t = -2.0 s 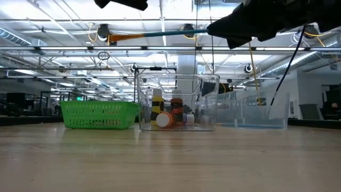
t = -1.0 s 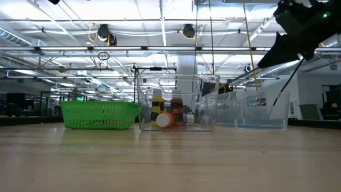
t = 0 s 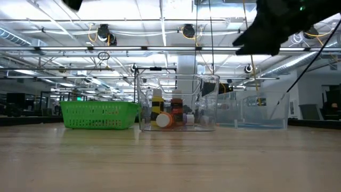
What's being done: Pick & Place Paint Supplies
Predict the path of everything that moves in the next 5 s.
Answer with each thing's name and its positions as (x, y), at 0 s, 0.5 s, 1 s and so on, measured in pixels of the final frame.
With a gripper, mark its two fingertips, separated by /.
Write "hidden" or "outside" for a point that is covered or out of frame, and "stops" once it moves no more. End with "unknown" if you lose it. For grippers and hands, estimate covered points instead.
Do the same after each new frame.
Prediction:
robot's left gripper: outside (90, 36)/(87, 30) (83, 48)/(80, 43) (81, 52)/(77, 47) (80, 56)/(76, 51) (78, 54)/(72, 49) stops
robot's right gripper: (234, 46)/(237, 54) (252, 20)/(249, 30) (273, 18)/(268, 28) (279, 35)/(273, 43) (274, 44)/(267, 52) (268, 64)/(263, 67) (270, 69)/(264, 70) (269, 66)/(263, 66) stops

